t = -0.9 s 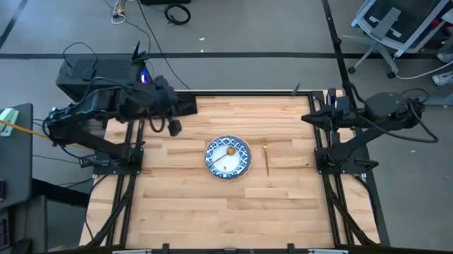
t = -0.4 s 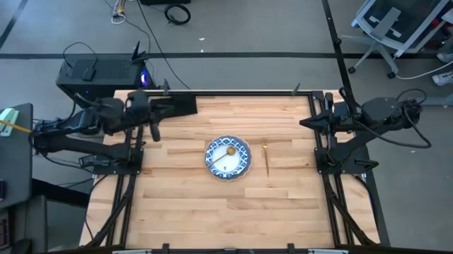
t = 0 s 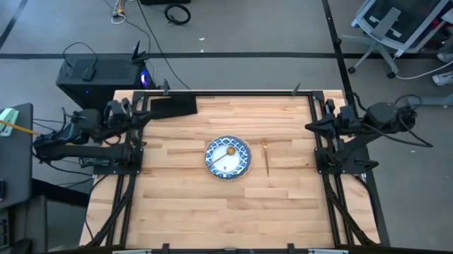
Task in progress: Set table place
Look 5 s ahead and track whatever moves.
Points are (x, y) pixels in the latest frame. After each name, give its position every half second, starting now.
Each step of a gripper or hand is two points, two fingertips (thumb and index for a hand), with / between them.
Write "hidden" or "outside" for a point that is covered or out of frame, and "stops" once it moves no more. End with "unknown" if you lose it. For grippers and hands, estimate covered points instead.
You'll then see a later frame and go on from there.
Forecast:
human hand: outside outside outside outside outside outside outside outside (1, 244)/(17, 231) (4, 253)/(17, 243) (8, 253)/(17, 247)
robot's left gripper: (158, 112)/(158, 112) (155, 120)/(155, 120) (170, 130)/(170, 130) (176, 137)/(176, 137) stops
robot's right gripper: (305, 127)/(305, 127) (300, 136)/(300, 136) (293, 146)/(293, 146) (286, 156)/(286, 156) (286, 158)/(286, 158) stops

